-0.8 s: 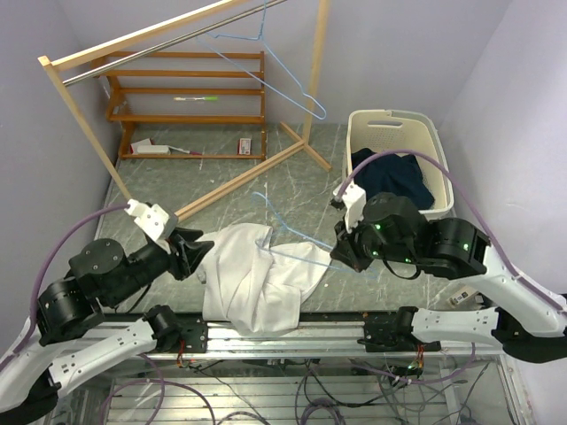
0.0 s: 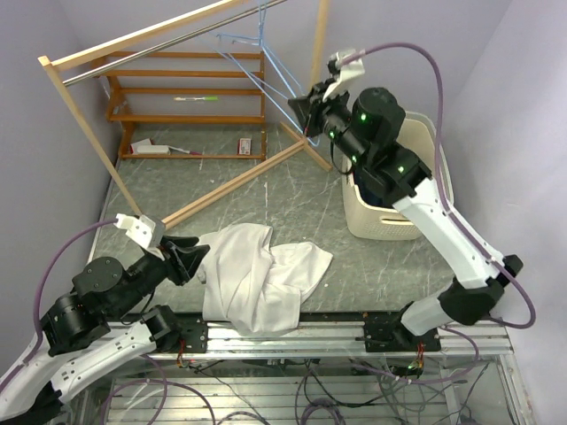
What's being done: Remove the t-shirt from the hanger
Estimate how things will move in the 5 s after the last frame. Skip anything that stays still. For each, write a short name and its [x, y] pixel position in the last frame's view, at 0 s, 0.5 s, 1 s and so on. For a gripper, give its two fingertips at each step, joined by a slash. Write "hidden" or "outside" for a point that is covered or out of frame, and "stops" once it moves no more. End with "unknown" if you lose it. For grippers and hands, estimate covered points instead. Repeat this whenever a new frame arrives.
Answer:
blue wire hanger: [267, 78] [231, 67] [232, 78] [222, 79] [219, 84] [227, 81] [227, 82] [228, 83] [228, 82] [228, 77] [232, 75]
white t-shirt: [259, 277] [259, 277] [259, 277] [259, 277] [258, 277] [254, 276] [312, 206] [372, 132] [429, 86] [421, 153] [432, 119]
robot's right gripper: [289, 102]/[290, 101] [260, 89]/[261, 89] [262, 131]/[273, 125] [262, 251]/[276, 228] [250, 299]/[269, 276] [236, 291]/[252, 279] [277, 217]/[278, 217] [383, 108]/[385, 108] [494, 22]/[495, 24] [423, 112]/[424, 113] [447, 62]/[448, 63]

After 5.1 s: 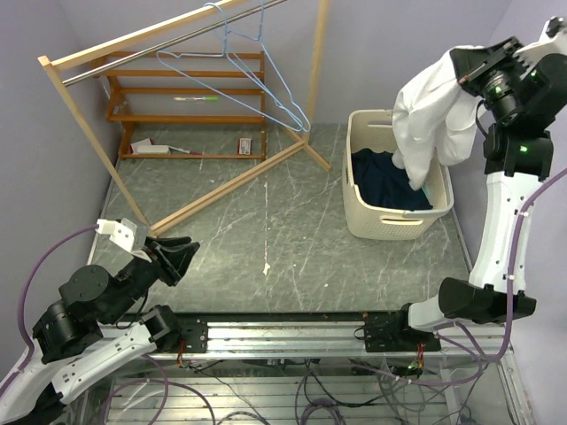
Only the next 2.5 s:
white t-shirt: [434, 112] [405, 153] [397, 163] [387, 169] stops
robot's left gripper: [190, 237]/[198, 242] [189, 238]/[197, 242] [186, 236]/[199, 243] [185, 236]/[198, 242] [177, 233]/[201, 243] [183, 210]/[217, 216]
robot's right gripper: [453, 52]/[454, 53] [416, 96]/[427, 108] [395, 112]/[417, 128] [376, 173]/[400, 188] [382, 180]/[408, 188] [380, 212]/[410, 214]

